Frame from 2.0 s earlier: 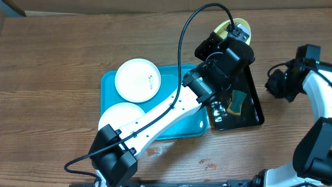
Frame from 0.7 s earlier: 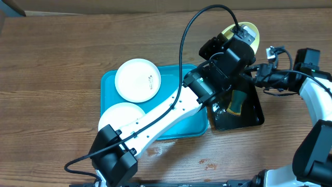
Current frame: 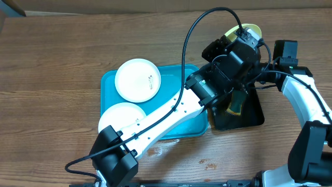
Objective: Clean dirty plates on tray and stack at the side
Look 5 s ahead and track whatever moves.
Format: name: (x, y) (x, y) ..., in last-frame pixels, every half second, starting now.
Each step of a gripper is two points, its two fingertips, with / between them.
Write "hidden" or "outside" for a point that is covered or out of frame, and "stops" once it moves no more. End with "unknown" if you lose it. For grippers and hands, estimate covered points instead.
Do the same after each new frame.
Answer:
yellow plate: (242, 43) (241, 43) (242, 41) (239, 39) (241, 40) (239, 40) (237, 39) (231, 37) (212, 52) (147, 48) (95, 46)
robot's left gripper: (223, 37)/(223, 37) (222, 37)/(222, 37) (222, 35)/(222, 35) (222, 35)/(222, 35) (224, 35)/(224, 35) (223, 35)/(224, 35) (221, 34)/(221, 34) (216, 32)/(216, 32) (191, 44)/(191, 44) (106, 36)/(106, 36) (61, 54)/(61, 54)
robot's right gripper: (224, 68)/(224, 68) (243, 67)/(244, 67) (235, 65)/(235, 65) (233, 59)/(233, 59) (234, 63)/(234, 64) (237, 70)/(238, 70) (235, 69)/(242, 72) (248, 70)/(258, 79) (261, 80)/(273, 87) (266, 99)/(268, 100) (261, 107)/(264, 109)

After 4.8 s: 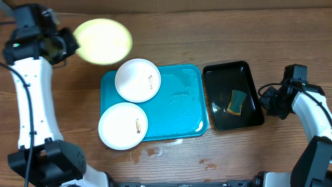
yellow plate: (102, 42) (84, 53) (91, 68) (84, 70) (77, 73) (70, 75) stops
pinkish white plate: (138, 81) (138, 81) (138, 81) (138, 81) (138, 81) (138, 81) (138, 81) (138, 81) (152, 85) (166, 89) (172, 91)
robot's left gripper: (71, 47)/(71, 47) (60, 60)/(60, 60) (52, 61)/(52, 61) (69, 81)/(73, 78) (67, 83)/(67, 83) (49, 98)/(59, 87) (48, 72)/(59, 61) (100, 71)/(111, 65) (116, 85)/(124, 82) (141, 86)/(149, 85) (139, 81)/(150, 79)
robot's right gripper: (264, 106)/(266, 108) (255, 108)/(260, 111) (249, 108)/(259, 115) (241, 104)/(254, 111) (240, 104)/(253, 110) (240, 97)/(254, 103) (230, 91)/(246, 95) (218, 98)/(236, 101) (218, 97)/(236, 100) (219, 99)/(236, 102) (216, 100)/(239, 104)

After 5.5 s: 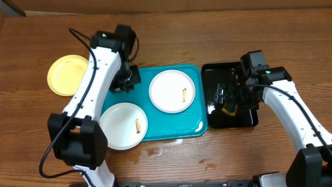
white plate: (123, 126) (124, 123) (125, 121) (126, 116) (127, 111) (128, 108) stops
robot's left gripper: (128, 93)/(129, 93) (130, 109)/(130, 109) (133, 104)/(133, 104) (134, 92)/(137, 91) (138, 77)/(148, 76) (144, 83)/(154, 82) (146, 85)/(155, 86) (152, 88)/(152, 88) stops
robot's right gripper: (216, 100)/(239, 103) (216, 100)/(239, 104) (216, 100)/(239, 104) (216, 100)/(239, 104) (216, 100)/(239, 104) (216, 100)/(239, 104) (216, 100)/(239, 103) (215, 94)/(238, 97) (226, 98)/(245, 104) (228, 104)/(239, 109) (232, 106)/(243, 109)

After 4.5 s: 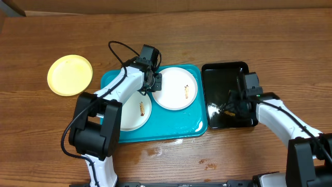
robot's right gripper: (228, 104)/(239, 109) (232, 106)/(243, 109) (238, 109)/(238, 109) (233, 91)/(244, 93) (234, 95)/(241, 97) (228, 91)/(242, 94) (231, 109)/(241, 110) (228, 99)/(231, 100) (225, 103)/(238, 105) (224, 102)/(237, 105) (232, 107)/(233, 107)

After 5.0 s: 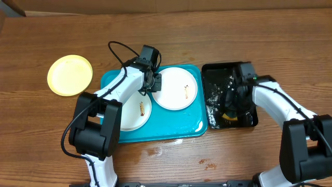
green and yellow sponge: (230, 109) (232, 99) (230, 97) (228, 95) (226, 92) (209, 81) (185, 72) (184, 68) (184, 72) (185, 76) (186, 84)
robot's right gripper: (232, 107)/(233, 107) (234, 94)/(234, 94) (233, 90)/(234, 90) (230, 92)/(230, 92) (231, 91)/(231, 91) (209, 74)/(209, 74) (185, 71)/(185, 71) (186, 68)/(186, 68) (187, 74)/(187, 74) (189, 77)/(189, 77) (186, 83)/(186, 83)

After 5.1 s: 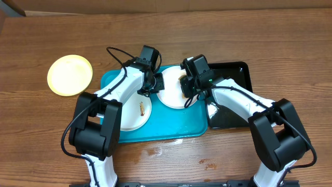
pinkish white plate: (178, 87) (178, 87) (178, 87) (178, 87) (178, 87) (178, 87) (178, 87) (178, 87) (178, 87) (177, 86) (176, 75)
green and yellow sponge: (186, 86) (186, 85) (187, 86) (185, 79) (182, 77) (184, 89) (188, 83) (186, 74) (185, 75) (208, 83) (228, 100)
robot's left gripper: (157, 89)/(157, 89) (157, 89)/(157, 89) (157, 89)/(157, 89) (157, 89)/(157, 89) (157, 89)/(157, 89) (157, 89)/(157, 89) (157, 89)/(157, 89) (157, 89)/(157, 89) (156, 88)/(158, 88) (155, 89)/(155, 89) (153, 73)/(153, 73)
robot's right gripper: (187, 86)/(187, 86) (187, 84)/(187, 84) (188, 86)/(188, 86) (188, 74)/(188, 74) (181, 76)/(181, 76) (185, 89)/(185, 89) (193, 83)/(193, 83) (184, 73)/(184, 73) (182, 77)/(182, 77) (213, 80)/(213, 80) (230, 99)/(230, 99)

